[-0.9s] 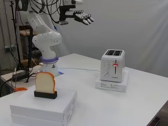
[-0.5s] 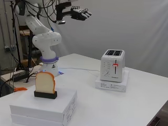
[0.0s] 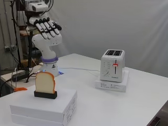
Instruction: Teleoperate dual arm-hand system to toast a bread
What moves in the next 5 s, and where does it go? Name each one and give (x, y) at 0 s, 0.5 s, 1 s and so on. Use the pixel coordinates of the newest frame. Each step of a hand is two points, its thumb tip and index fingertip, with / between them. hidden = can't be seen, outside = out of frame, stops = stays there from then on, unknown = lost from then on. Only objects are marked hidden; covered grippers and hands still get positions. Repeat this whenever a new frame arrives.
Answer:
slice of toy bread: (45, 84) (45, 84) (45, 84) (45, 83) (44, 82) (43, 80) (63, 70) (89, 57) (114, 45) (117, 47) (116, 50)
five-fingered robot hand: (60, 29)/(58, 34) (46, 45)/(36, 55) (43, 49)/(34, 60) (45, 64)/(39, 79) (43, 70)/(38, 81) (41, 75)/(38, 83) (60, 67)/(59, 73) (85, 55)/(86, 60) (110, 43)/(113, 47) (113, 44)/(116, 49) (112, 48)/(116, 52)

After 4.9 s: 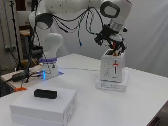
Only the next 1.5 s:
slice of toy bread: (116, 50) (117, 53) stops
five-fingered robot hand: (112, 48)/(114, 52) (114, 50)/(123, 51) (114, 59)/(123, 62) (115, 69)/(123, 74)

